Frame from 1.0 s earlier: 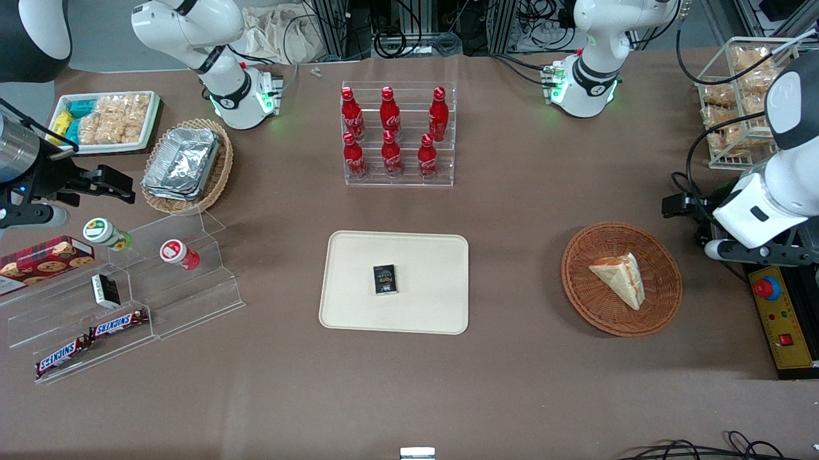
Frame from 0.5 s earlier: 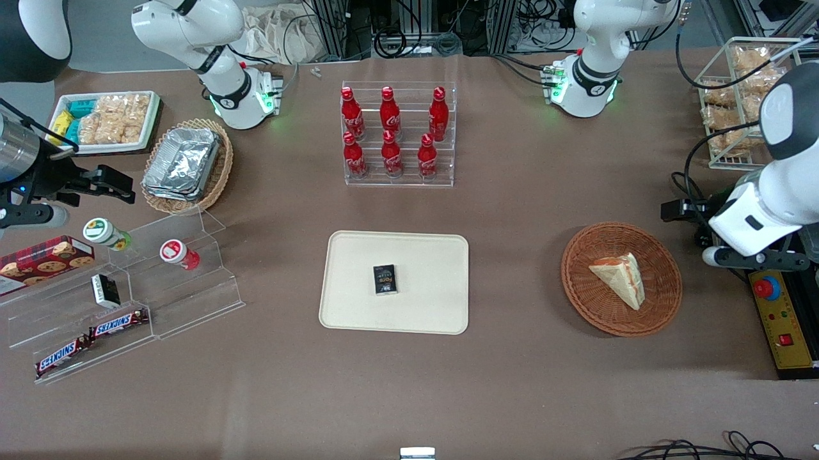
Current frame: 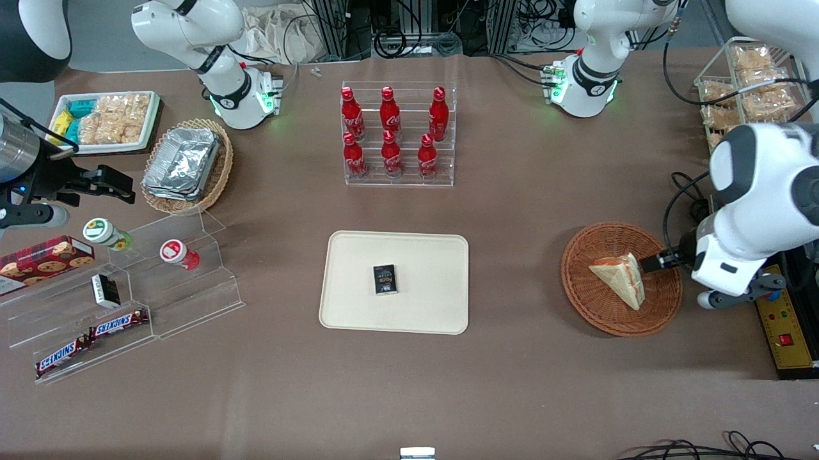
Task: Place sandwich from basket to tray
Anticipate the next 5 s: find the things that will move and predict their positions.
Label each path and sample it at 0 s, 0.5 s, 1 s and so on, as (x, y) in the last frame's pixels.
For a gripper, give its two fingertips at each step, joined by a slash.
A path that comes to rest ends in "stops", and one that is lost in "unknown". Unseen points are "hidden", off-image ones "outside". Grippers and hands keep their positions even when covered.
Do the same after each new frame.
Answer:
triangular wrapped sandwich: (619, 279) (619, 279) (619, 279) (618, 280) (619, 279) (623, 262) (553, 252) (503, 250) hidden hidden (450, 285)
gripper: (648, 274)/(688, 261) (626, 289)/(656, 269) (619, 292)/(647, 271) (610, 295)/(635, 272) (615, 293)/(624, 282) (634, 267)/(642, 261) (549, 251)/(558, 248) (463, 262)/(470, 261) (448, 280)/(456, 279) (436, 289)/(467, 285) (545, 292)/(588, 284)

